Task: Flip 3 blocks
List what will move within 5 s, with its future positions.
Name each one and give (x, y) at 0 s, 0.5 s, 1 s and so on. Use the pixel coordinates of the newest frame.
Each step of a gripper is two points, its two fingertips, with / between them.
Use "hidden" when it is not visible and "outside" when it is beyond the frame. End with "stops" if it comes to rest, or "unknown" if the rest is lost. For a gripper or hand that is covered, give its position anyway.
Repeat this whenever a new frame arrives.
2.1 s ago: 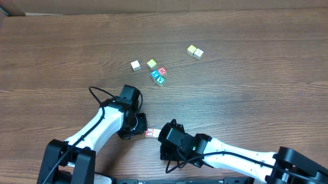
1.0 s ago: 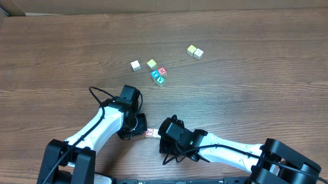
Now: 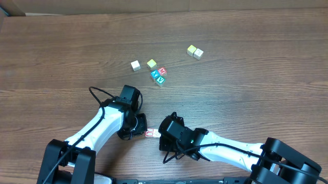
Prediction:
robot's right gripper: (163, 143)/(163, 143) (159, 150)/(159, 150) (175, 140)/(175, 140) (171, 141)/(171, 141) (172, 143)/(172, 143) (175, 136)/(175, 136) (172, 135)/(172, 135) (172, 135)/(172, 135) (171, 135)/(171, 135) (171, 135)/(171, 135) (173, 130)/(173, 130)

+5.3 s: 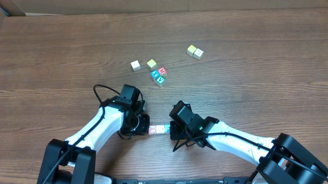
red letter block: (152, 130) (154, 129) (155, 128) (157, 130) (158, 133) stops
blue letter D block: (168, 129) (169, 127) (171, 125) (172, 124) (172, 124) (170, 123) (171, 122) stops
robot's left gripper: (146, 132)/(146, 132) (149, 132)/(149, 132) (150, 132)/(151, 132) (151, 135)/(152, 135) (153, 138)/(153, 138) stops
robot's right gripper: (173, 130)/(173, 130) (175, 129)/(175, 129) (177, 125)/(177, 125) (178, 126)/(178, 126) (177, 125)/(177, 125) (176, 123)/(176, 123) (177, 121)/(178, 121) (178, 121)/(178, 121) (178, 117)/(178, 117) stops

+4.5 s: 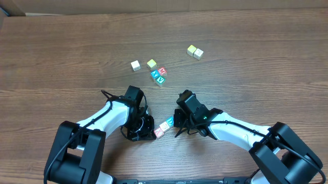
red letter block: (159, 133) (160, 133) (161, 133) (161, 133) (162, 133) (162, 133) (161, 132) (165, 132) stops
robot's left gripper: (154, 138)/(154, 138) (155, 138)/(155, 138) (156, 139)/(156, 139) (156, 139)/(156, 139) (157, 139)/(157, 139) (157, 139)/(157, 139) (157, 138)/(157, 138) (161, 140)/(161, 140) (163, 141)/(163, 141) stops

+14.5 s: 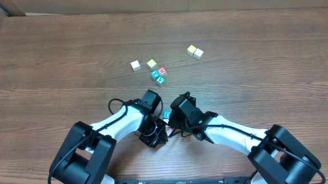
robot's left gripper: (166, 142)/(166, 142) (165, 144)/(166, 144) (165, 145)/(165, 145) (164, 147)/(164, 147) (155, 144)/(155, 144) (153, 143)/(153, 142) (153, 142)/(153, 142) (153, 142)/(153, 142) (152, 142)/(152, 142) (154, 138)/(154, 138) (156, 139)/(156, 139)
robot's right gripper: (173, 119)/(173, 119) (180, 118)/(180, 118) (181, 118)/(181, 118) (181, 118)/(181, 118) (182, 119)/(182, 119) (177, 131)/(177, 131) (174, 133)/(174, 133) (174, 132)/(174, 132) (181, 124)/(181, 124) (178, 114)/(178, 114) (177, 112)/(177, 112)

